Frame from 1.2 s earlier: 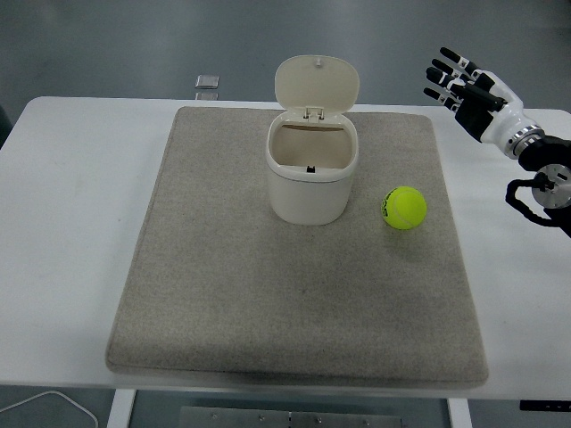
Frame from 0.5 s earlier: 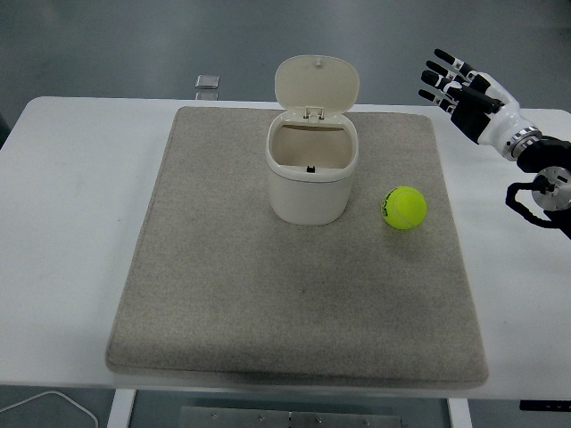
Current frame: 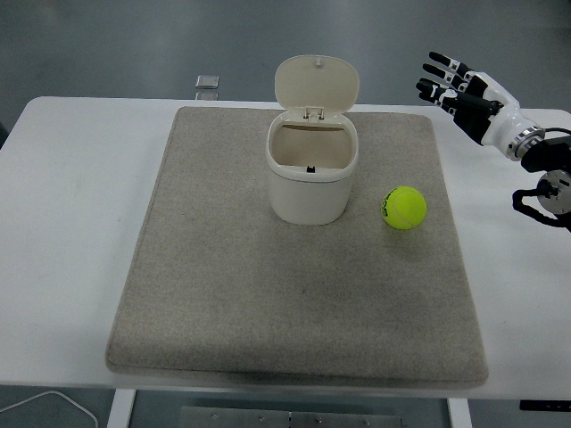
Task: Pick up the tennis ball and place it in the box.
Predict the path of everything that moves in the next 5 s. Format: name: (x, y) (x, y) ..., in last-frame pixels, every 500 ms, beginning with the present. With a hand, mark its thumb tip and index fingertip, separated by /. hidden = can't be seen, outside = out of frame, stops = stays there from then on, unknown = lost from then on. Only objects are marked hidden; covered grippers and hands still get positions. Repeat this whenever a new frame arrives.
yellow tennis ball: (404, 208) (404, 208) (404, 208) (404, 208) (404, 208) (404, 208) (405, 209) (407, 204) (405, 177) (383, 143) (342, 130)
black and white robot hand: (419, 95)/(429, 54) (412, 105)/(419, 66) (418, 140)/(414, 90) (422, 185)/(401, 129) (416, 217)/(386, 160) (411, 227)/(381, 173) (408, 230)/(379, 185) (408, 226)/(383, 189) (406, 201)/(380, 161) (385, 169)/(356, 126) (345, 157)/(314, 112)

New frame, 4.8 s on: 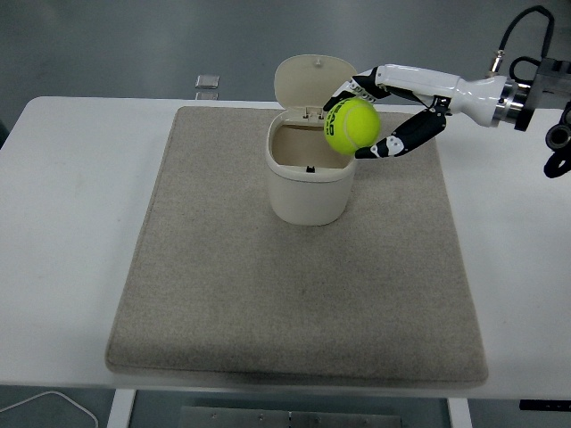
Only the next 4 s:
yellow tennis ball: (352, 127) (326, 134) (316, 139) (318, 143) (321, 147) (320, 167) (326, 168) (330, 172) (330, 172)
black and white robot hand: (355, 154)/(324, 109) (329, 161)/(298, 117) (320, 165)/(288, 123) (321, 169)/(290, 127) (327, 168)/(292, 116) (334, 167)/(295, 111) (374, 170)/(332, 112) (394, 155)/(369, 90) (402, 118)/(402, 74)

